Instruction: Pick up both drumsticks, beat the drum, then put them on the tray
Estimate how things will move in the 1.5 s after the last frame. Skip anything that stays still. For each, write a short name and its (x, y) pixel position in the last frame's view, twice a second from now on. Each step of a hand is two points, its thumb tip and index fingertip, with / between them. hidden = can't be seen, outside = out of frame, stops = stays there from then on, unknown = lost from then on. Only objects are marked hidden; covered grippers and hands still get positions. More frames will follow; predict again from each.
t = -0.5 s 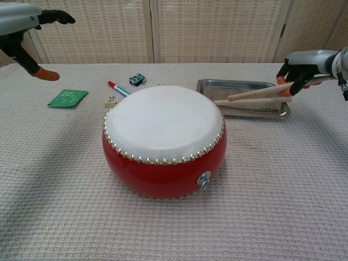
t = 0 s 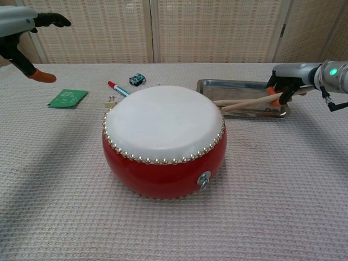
wooden drumstick: (268, 98) (257, 104) stops
wooden drumstick: (250, 101) (240, 96) stops
right robot hand: (271, 103)/(271, 94) (263, 107)/(247, 71) outside outside

